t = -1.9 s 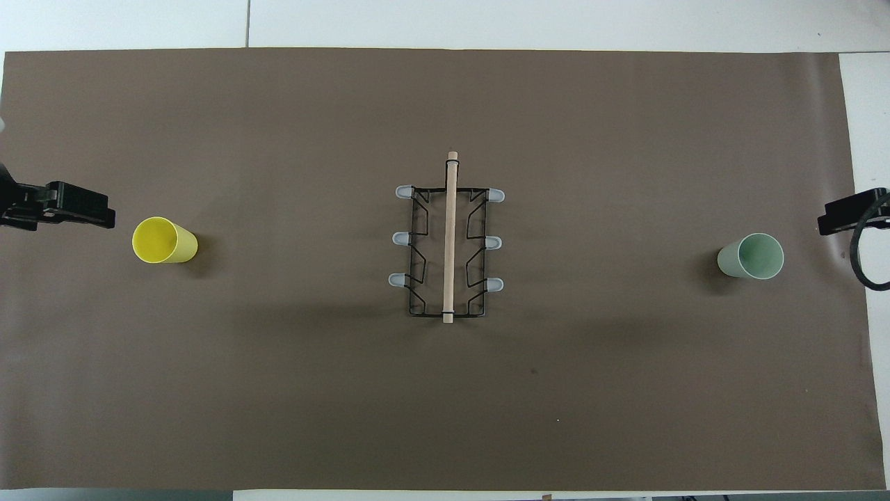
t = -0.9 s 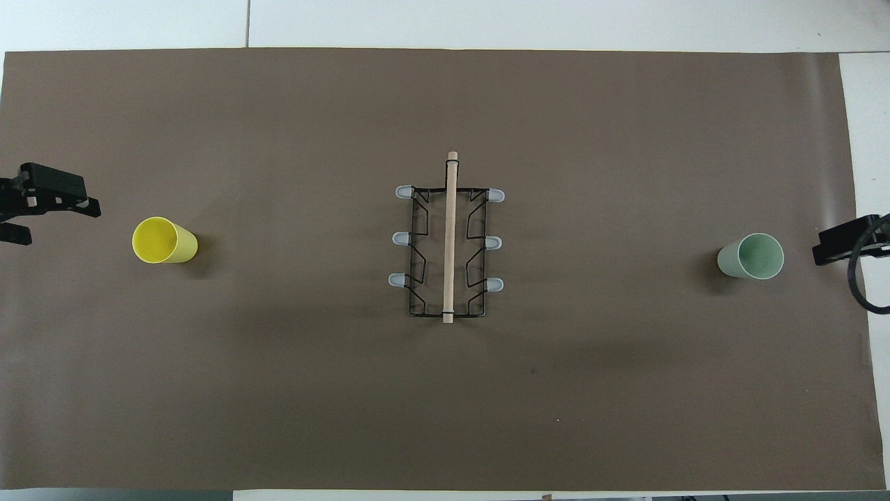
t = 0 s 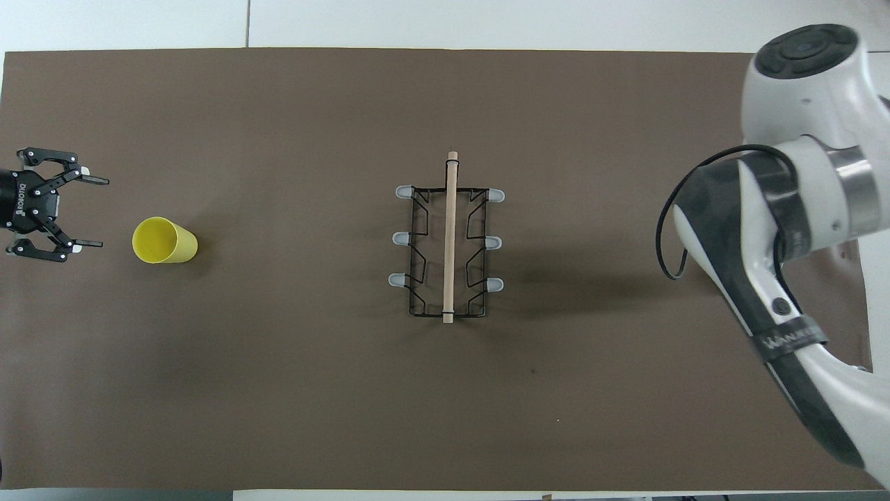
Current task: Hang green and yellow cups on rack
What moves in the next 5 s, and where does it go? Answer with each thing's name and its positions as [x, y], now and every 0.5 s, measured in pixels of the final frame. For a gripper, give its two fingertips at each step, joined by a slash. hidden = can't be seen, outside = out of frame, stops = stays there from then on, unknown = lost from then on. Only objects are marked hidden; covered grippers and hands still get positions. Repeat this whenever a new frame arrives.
yellow cup: [164, 241] [164, 241] [165, 240] [165, 239] [165, 237] [158, 225] [140, 197] [219, 212] [302, 232] [358, 268] [375, 287]
green cup: hidden [751, 256] [751, 256] [751, 256] [751, 256] [751, 256] [754, 255] [772, 248] [788, 241] hidden [773, 218]
robot's left gripper: [102, 184]/[97, 241] [124, 215]/[130, 263] [147, 222]/[161, 266] [152, 218]/[176, 259] [163, 217]/[188, 257] [174, 211]/[192, 240] [149, 177]/[169, 211] [209, 170]/[215, 211] [291, 199]/[279, 238] [343, 235]/[327, 271] [375, 256]/[358, 292]
robot's right gripper: [821, 228]/[752, 253] [769, 209]/[734, 257] [720, 218]/[711, 269] [709, 227]/[713, 276] [727, 230]/[733, 278] [741, 226]/[747, 275] [748, 235]/[750, 270] [756, 218]/[751, 254] [787, 217]/[761, 250] [801, 223]/[767, 249] [779, 201]/[762, 233]

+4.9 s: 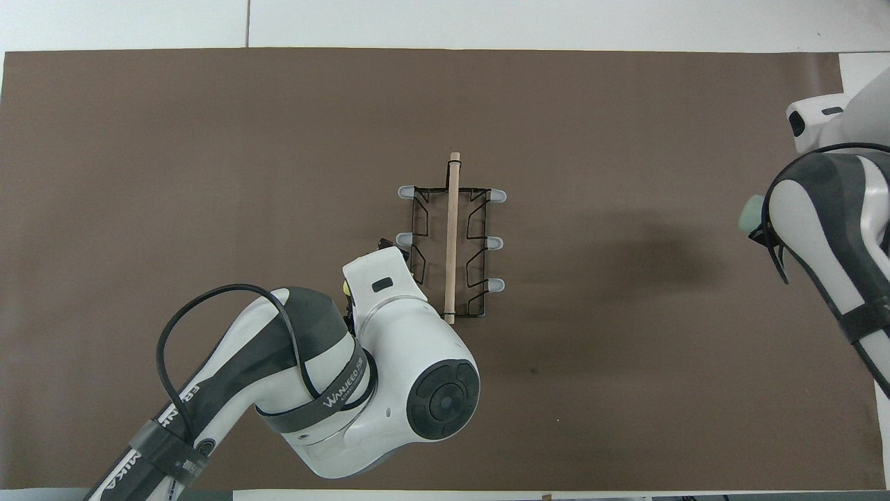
yellow cup: [370, 288] hidden hidden [403, 283] stops
green cup: [769, 218] [761, 222] [717, 220] [655, 209] [562, 209] [499, 239] [498, 273] [496, 285] stops
robot's left gripper: [372, 254]/[355, 291] [393, 265]/[374, 300] [401, 247]/[375, 301] [327, 221]/[283, 267] [238, 213]/[179, 236] [131, 215]/[61, 227] [108, 231]/[37, 238] [110, 236]/[38, 242] [108, 217]/[37, 223] [109, 224]/[38, 229] [101, 235]/[27, 241]
robot's right gripper: [777, 204]/[757, 235] [770, 198]/[755, 229] [709, 210]/[705, 241] [642, 189]/[645, 223] [543, 173]/[539, 208] [477, 232]/[468, 270] [493, 250]/[482, 288] [493, 259]/[483, 296] [489, 270]/[480, 306] [498, 263]/[486, 313] [542, 244]/[531, 296]

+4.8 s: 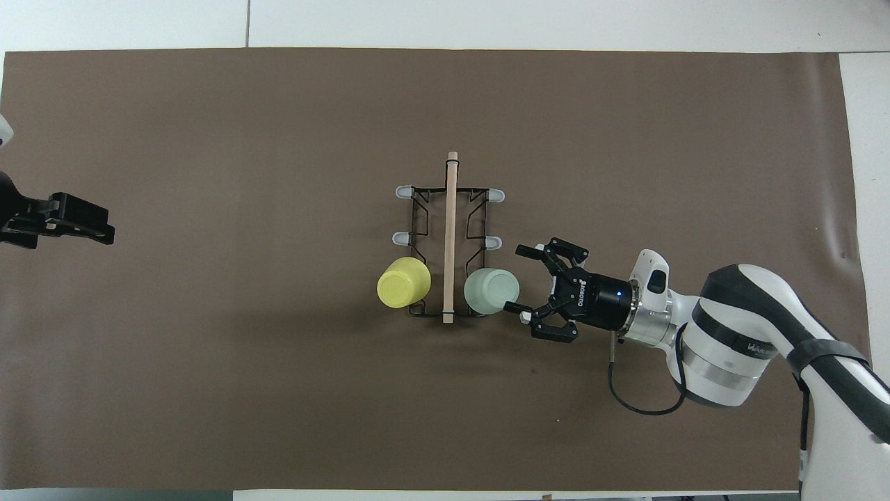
robot's left gripper: [105, 234]/[33, 240] [98, 225]/[24, 232] [98, 217]/[23, 225] stops
robot's right gripper: [516, 251]/[505, 302] [602, 229]/[596, 280] [648, 212]/[641, 249] [706, 195]/[679, 216] [755, 190]/[709, 202] [851, 222]/[786, 233] [856, 244]/[784, 249] [875, 250]/[801, 253] [881, 239]/[806, 242] [879, 229]/[803, 233] [879, 228]/[803, 232]

